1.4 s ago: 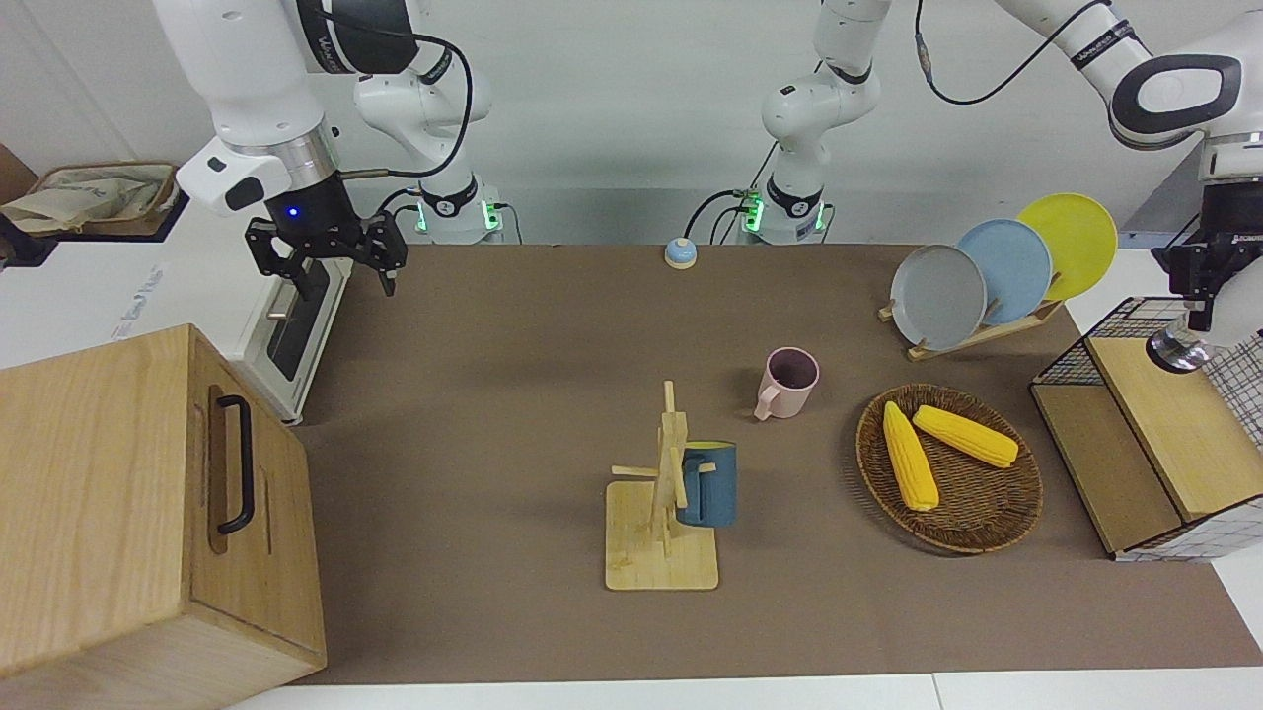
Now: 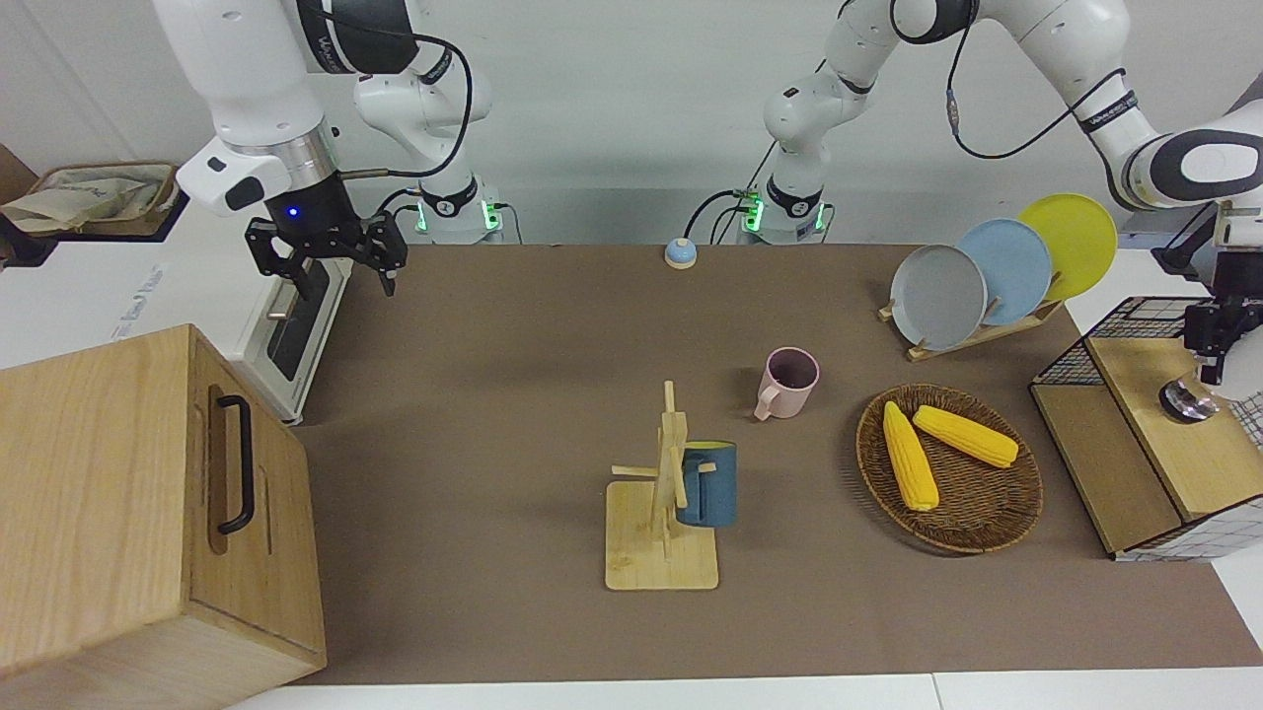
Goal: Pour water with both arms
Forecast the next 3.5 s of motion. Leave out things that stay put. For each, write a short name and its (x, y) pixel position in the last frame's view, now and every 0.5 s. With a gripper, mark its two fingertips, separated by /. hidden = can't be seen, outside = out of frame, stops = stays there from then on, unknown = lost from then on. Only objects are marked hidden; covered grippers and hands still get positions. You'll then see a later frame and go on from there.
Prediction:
right gripper: (1208, 377)/(1247, 385) (1207, 377)/(1253, 386) (1201, 364)/(1254, 374) (1190, 331)/(1245, 341) (1178, 298)/(1236, 309) (1143, 250)/(1199, 274) (1052, 224)/(1127, 225) (943, 229)/(1020, 237)

